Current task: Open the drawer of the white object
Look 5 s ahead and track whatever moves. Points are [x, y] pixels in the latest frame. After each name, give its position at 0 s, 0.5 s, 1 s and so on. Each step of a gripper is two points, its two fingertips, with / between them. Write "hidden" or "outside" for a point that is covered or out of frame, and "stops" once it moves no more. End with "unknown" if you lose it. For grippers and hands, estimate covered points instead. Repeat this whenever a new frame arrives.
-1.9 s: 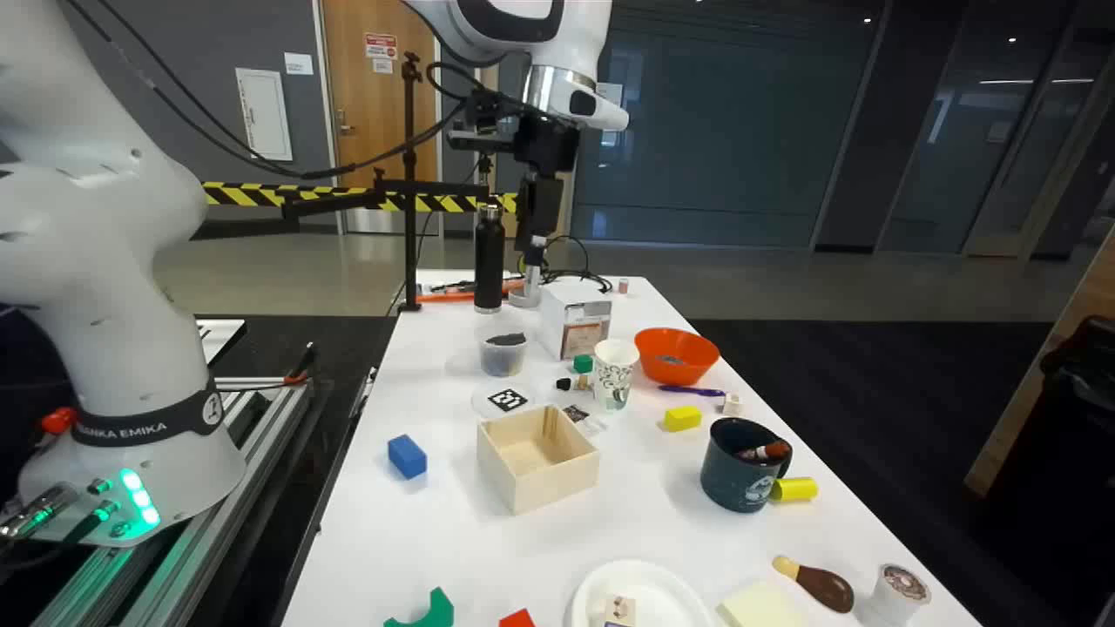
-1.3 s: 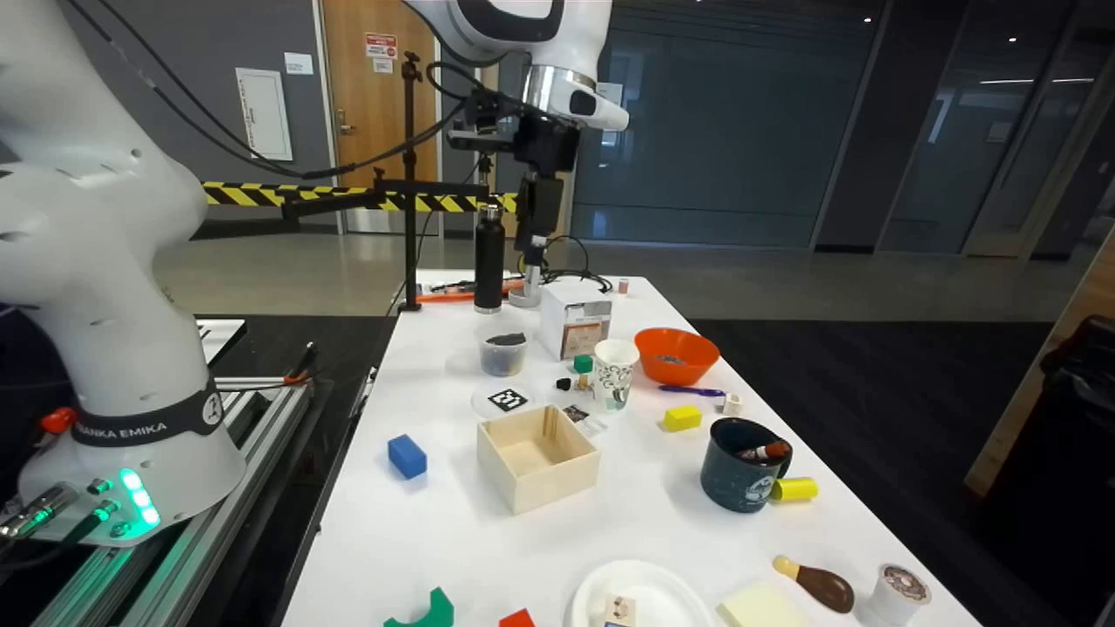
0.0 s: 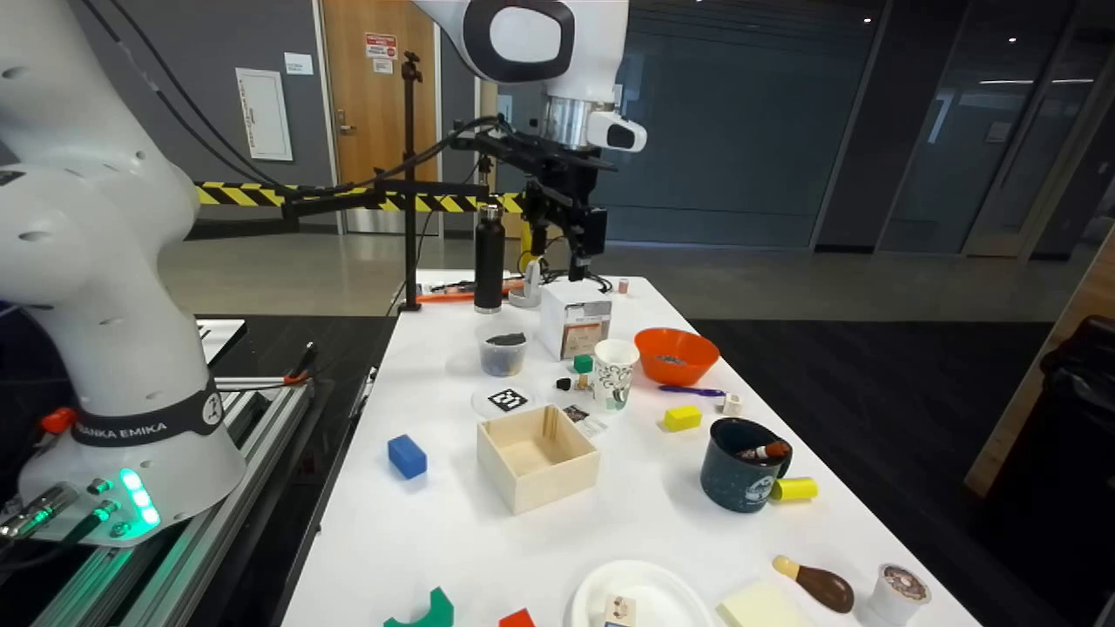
gripper: [576, 280]/[541, 257] [603, 280]/[582, 259] [603, 295]/[583, 273] [603, 298]/[578, 277] [605, 302]/[580, 280] [606, 316]/[582, 294] [602, 327]/[585, 311] [588, 322]/[585, 319] [571, 304]/[571, 303] [568, 292]/[568, 292] [585, 305]/[585, 305]

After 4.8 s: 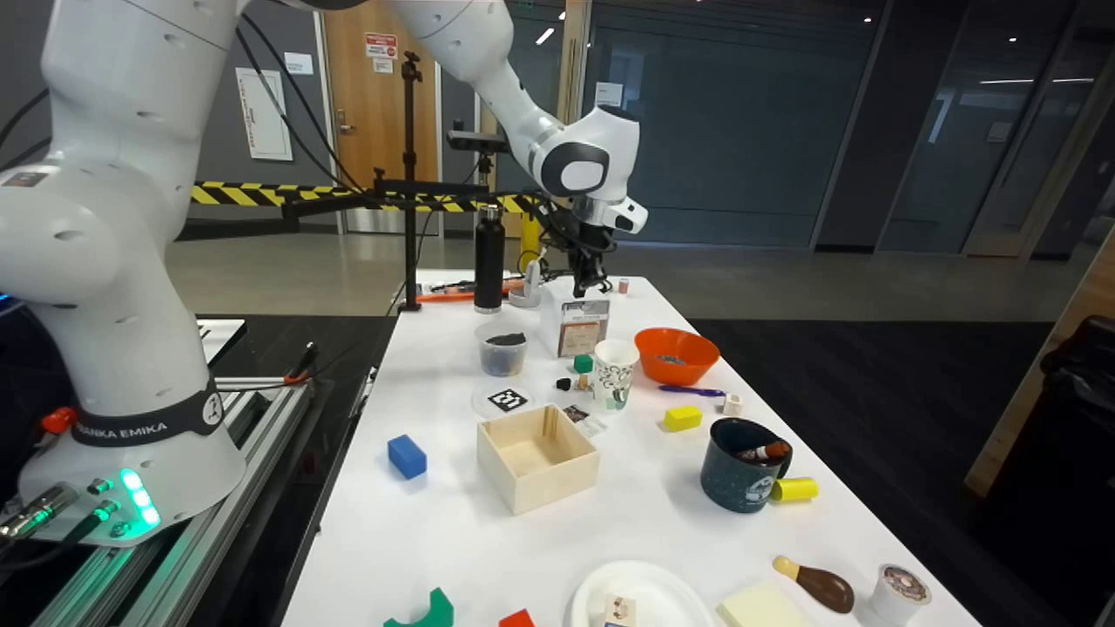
gripper: [580, 296]/[580, 296] [586, 317]/[586, 317] [574, 331]/[574, 331] [556, 308]/[556, 308] [565, 312]/[565, 311] [576, 309]/[576, 309] [581, 302]/[581, 302] [581, 302]/[581, 302] [581, 303]/[581, 302] [587, 311]/[586, 310] [595, 321]/[588, 305]

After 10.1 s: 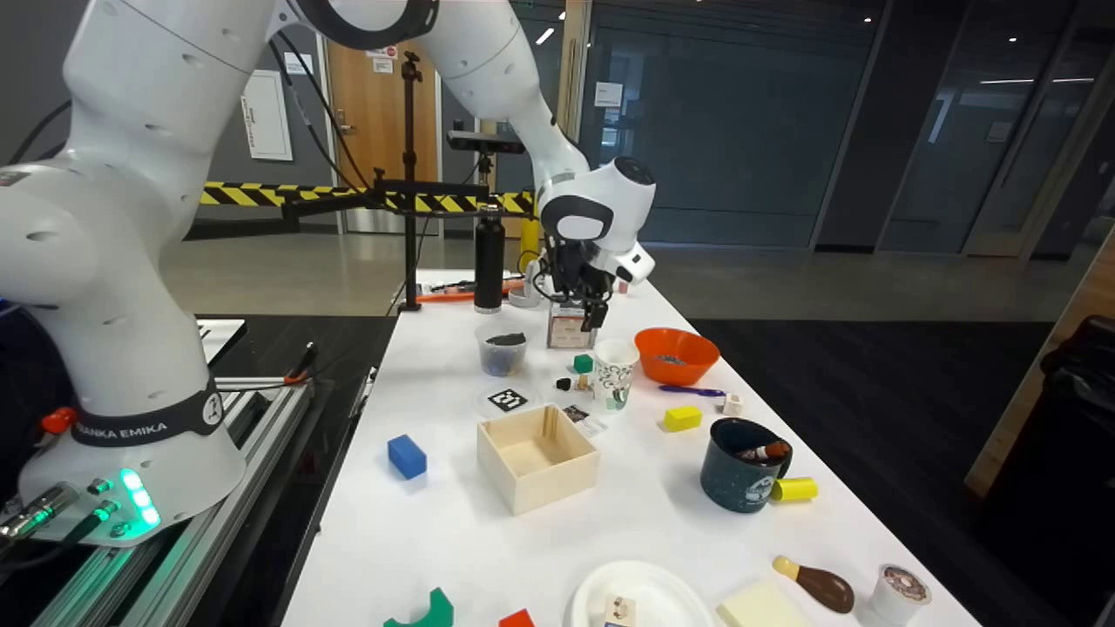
patterned paper cup: [613, 373] [613, 373] [613, 373] [613, 373] [613, 373] [615, 374] [616, 376] [618, 376] [618, 376] [631, 379] [645, 382]
gripper: [586, 330]/[579, 300] [583, 327]/[576, 298] [579, 321]/[574, 301] [576, 314]/[575, 311] [578, 320]/[578, 319] [579, 346]/[579, 344] [575, 367]/[575, 365] [579, 362]/[579, 361] [582, 360]/[582, 358] [583, 363]/[583, 354] [611, 364]/[604, 338]

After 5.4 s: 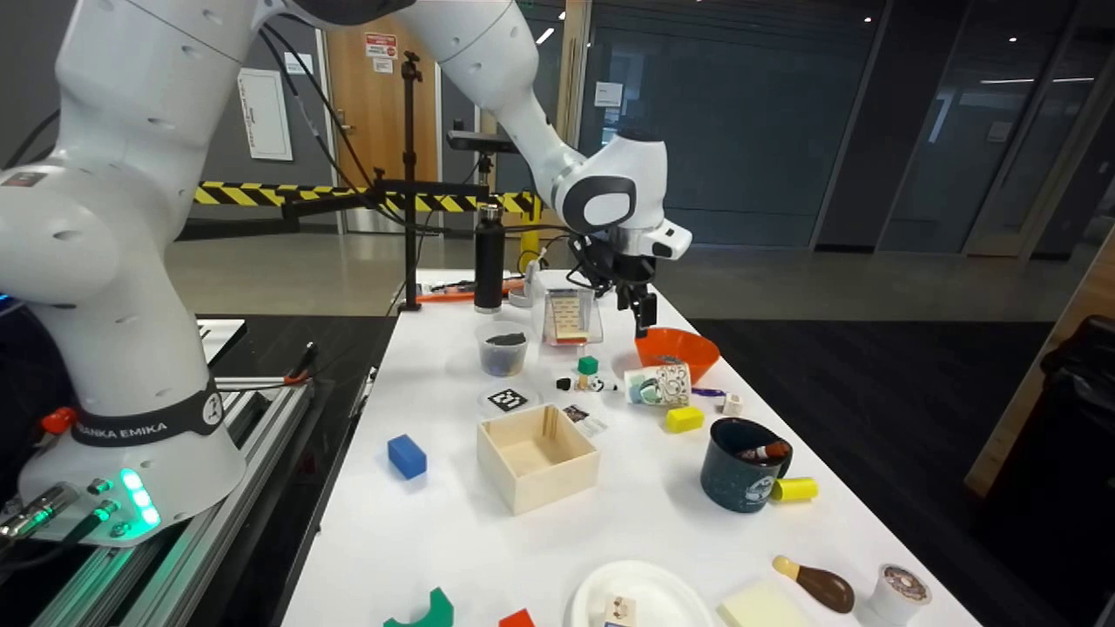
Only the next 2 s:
gripper: [641, 337]/[624, 311] [649, 335]/[629, 316] [631, 304]/[612, 289] [606, 274]/[599, 253] [581, 280]/[574, 254]

